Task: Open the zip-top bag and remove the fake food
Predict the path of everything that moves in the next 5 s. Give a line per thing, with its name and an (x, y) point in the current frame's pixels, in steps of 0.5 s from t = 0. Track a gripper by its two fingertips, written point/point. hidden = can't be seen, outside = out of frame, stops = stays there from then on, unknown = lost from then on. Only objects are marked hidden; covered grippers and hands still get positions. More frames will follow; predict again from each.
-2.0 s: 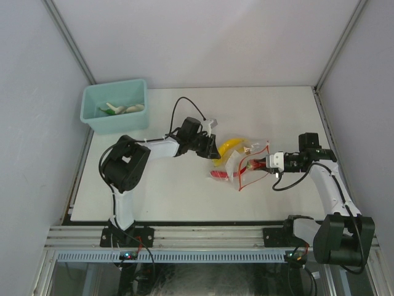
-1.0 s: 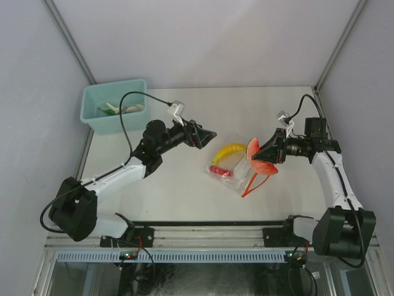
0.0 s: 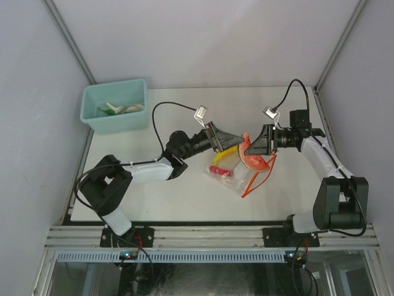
fake watermelon slice: (251, 155) (250, 156) (248, 155) (243, 153) (227, 146) (196, 124) (162, 108) (132, 93) (121, 88) (124, 92) (132, 101)
robot's left gripper: (242, 138)/(244, 139) (246, 140)/(248, 140) (248, 141)/(248, 141) (242, 138)/(242, 138) (219, 130)/(220, 130) (185, 109)/(186, 109) (150, 97)/(151, 96) (118, 84)/(121, 83) (108, 77)/(111, 75) (115, 80)/(118, 78) (125, 89)/(129, 87)

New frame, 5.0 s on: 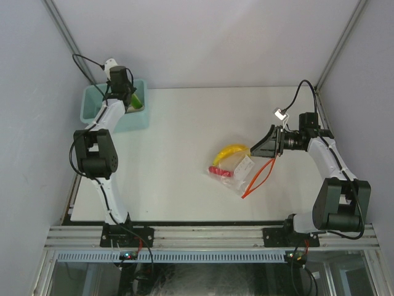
fake watermelon slice: (132, 101) (131, 109) hidden hidden hidden hidden hidden hidden hidden hidden hidden
robot's left gripper: (125, 88)/(128, 86) (122, 93)/(137, 85) (120, 90)/(137, 82) (118, 95)/(136, 88) (119, 103)/(138, 97) (124, 116)/(141, 110) (138, 128)/(152, 124) (180, 145)/(194, 145) (198, 150)/(212, 152) (207, 156)/(219, 158) (212, 162)/(219, 164)
robot's right gripper: (251, 153)/(251, 149) (251, 153)/(251, 149) (251, 154)/(251, 149) (252, 160)/(252, 151) (256, 175)/(255, 159) (261, 182)/(260, 165) (263, 185)/(262, 179) (261, 179)/(261, 177) (257, 178)/(257, 176) (254, 178)/(253, 175) (248, 180)/(247, 175)

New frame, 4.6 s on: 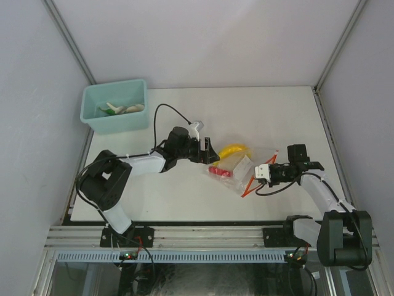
clear zip-top bag with orange seal: (241, 167) (239, 166) (238, 165) (239, 164) (239, 163) (238, 163) (236, 162) (234, 161) (231, 165) stops
fake red chili pepper: (224, 172) (225, 173) (227, 173) (228, 173) (228, 173) (228, 174) (227, 175) (234, 172) (240, 174) (243, 178) (246, 179)
robot's left gripper: (207, 156)/(219, 158) (212, 162)/(219, 164) (218, 166)/(222, 167) (219, 167)/(223, 168) (220, 168)/(222, 169) (218, 169)/(221, 170) (218, 170)/(220, 170) (217, 168)/(217, 168) (211, 164)/(211, 165) (207, 161)/(207, 161) (198, 156)/(205, 157)
robot's right gripper: (254, 178)/(254, 175) (248, 180)/(247, 175) (243, 183)/(241, 177) (240, 184)/(238, 175) (238, 181)/(236, 174) (238, 178)/(236, 167) (235, 176)/(234, 171) (239, 174)/(239, 173) (246, 173)/(245, 172) (250, 179)/(249, 177) (252, 183)/(252, 181)

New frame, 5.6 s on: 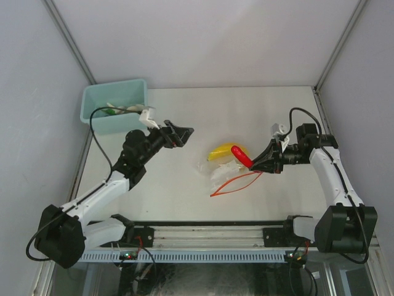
fake red chili pepper: (245, 160) (245, 154) (246, 147) (243, 144) (241, 144) (238, 144) (226, 138) (192, 127) (142, 117) (123, 104) hidden
robot's left gripper: (178, 128)/(192, 128) (180, 128)/(189, 123) (216, 134)/(224, 125) (234, 136)/(242, 127) (242, 137)/(243, 135) (241, 138)/(243, 136) (231, 134)/(234, 133) (188, 118)/(191, 116) (138, 111)/(143, 109) (113, 94)/(118, 92) (113, 85)/(118, 84)
robot's right gripper: (249, 166)/(249, 164) (250, 154)/(250, 153) (249, 149)/(249, 148) (242, 150)/(242, 149) (240, 148)/(241, 148) (241, 151)/(243, 146) (243, 154)/(244, 148) stops

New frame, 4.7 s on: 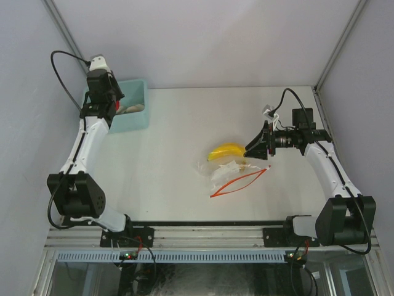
fake red chili pepper: (116, 99) hidden hidden hidden (132, 98) (139, 101) (141, 101) (141, 101) (141, 101) hidden hidden
robot's left gripper: (111, 90)/(116, 88) (113, 84)/(118, 83) (115, 89)/(120, 88) (122, 89)/(126, 87) (129, 90)/(133, 88) (127, 94)/(139, 88) (127, 90)/(139, 84) (125, 84)/(138, 78) (131, 91)/(143, 85) (157, 101)/(169, 98) (189, 114)/(201, 114)
robot's right gripper: (244, 154)/(245, 148) (245, 154)/(246, 148) (245, 153)/(247, 148) (245, 153)/(247, 148) (245, 154)/(247, 148) (245, 154)/(247, 148) (245, 154)/(247, 148) (245, 155)/(247, 149) (245, 156)/(246, 151) (243, 164)/(245, 157) (239, 182)/(239, 178)

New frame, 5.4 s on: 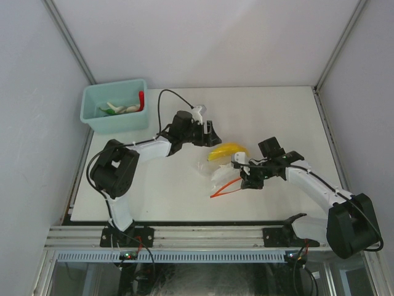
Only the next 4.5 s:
clear zip-top bag with orange seal: (231, 169) (234, 166) (238, 163) (241, 161) (244, 159) (243, 157) (241, 156) (241, 155) (245, 153) (249, 150)
fake yellow bananas: (227, 151) (230, 151) (232, 152) (233, 153) (234, 153) (233, 154) (232, 156) (231, 157) (234, 159) (239, 157)
robot's left gripper: (210, 140)/(221, 141) (219, 148)/(226, 149) (223, 150)/(226, 150) (222, 152)/(225, 152) (224, 152)/(227, 152) (226, 152)/(229, 152) (226, 151)/(229, 152) (227, 150)/(230, 151) (227, 148)/(229, 148) (224, 146)/(224, 146)
robot's right gripper: (241, 188)/(241, 187) (247, 170)/(248, 169) (252, 166)/(254, 164) (257, 161)/(264, 158) (251, 153)/(259, 147) (243, 150)/(249, 140) (241, 149)/(244, 143) (240, 146)/(244, 136) (246, 142)/(246, 141) (252, 141)/(253, 140)

